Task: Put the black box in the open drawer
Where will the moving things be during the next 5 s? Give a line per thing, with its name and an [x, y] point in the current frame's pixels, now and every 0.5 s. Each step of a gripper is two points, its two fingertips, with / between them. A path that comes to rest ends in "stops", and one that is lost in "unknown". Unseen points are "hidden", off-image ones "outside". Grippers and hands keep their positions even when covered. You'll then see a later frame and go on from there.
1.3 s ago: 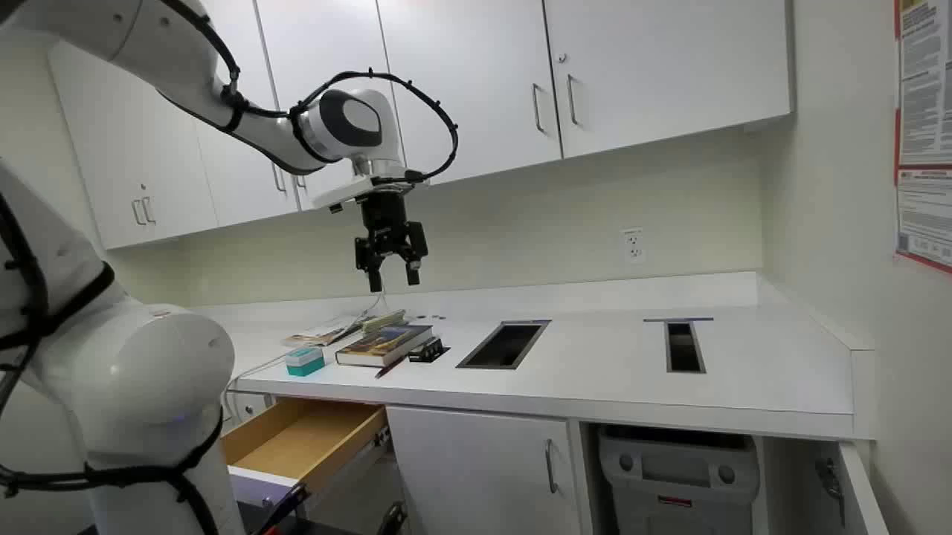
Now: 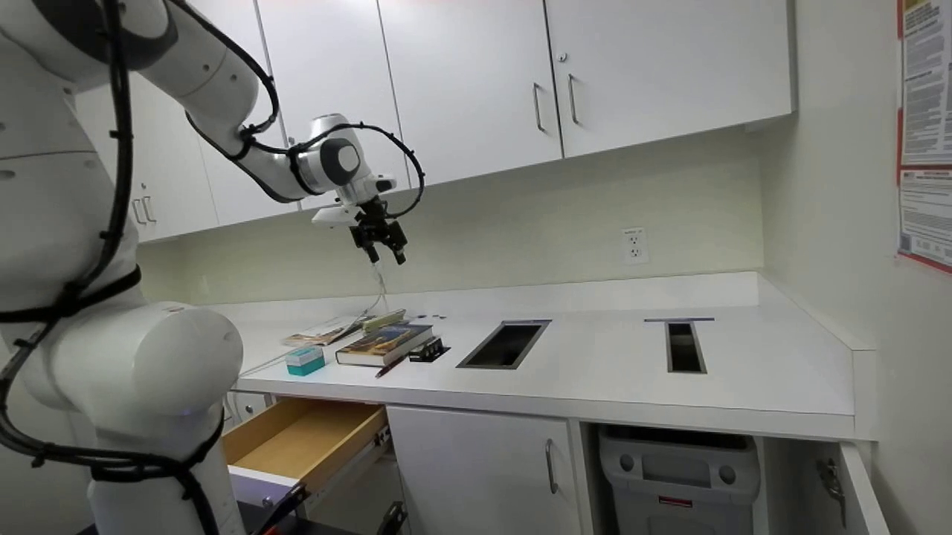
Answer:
black box: [427, 351] [427, 351] [427, 351] [427, 351] [427, 351] [427, 351] [429, 351] [429, 347] [411, 335] [380, 319] [362, 317]
gripper: [401, 262]/[377, 261] [405, 264]/[380, 264] [413, 295]/[388, 295] [422, 323]/[397, 324] [431, 331]/[406, 333] [436, 340]/[411, 343] [435, 347]/[419, 349] [433, 346]/[423, 347] [424, 328]/[414, 329] [381, 315]/[368, 318] [366, 312]/[352, 316]

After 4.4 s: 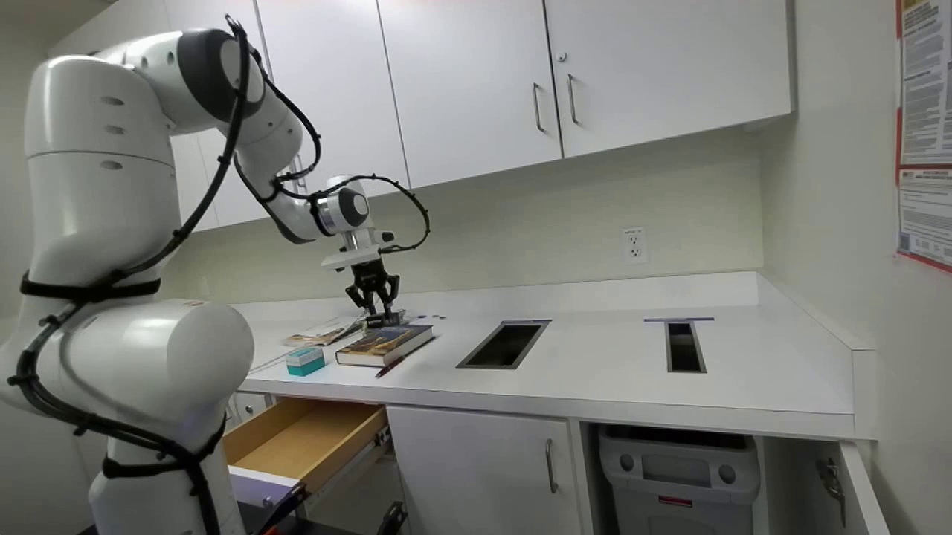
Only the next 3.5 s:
black box: [384, 320] [366, 317] [338, 330] [300, 369] [287, 401] [293, 429] [290, 455] [290, 455]
gripper: [389, 317]/[377, 320] [366, 312]/[352, 315] [352, 320]/[338, 324] [298, 367]/[282, 373] [289, 398]/[274, 405] [301, 428]/[286, 434] [294, 443]/[272, 453] [285, 405]/[247, 424]

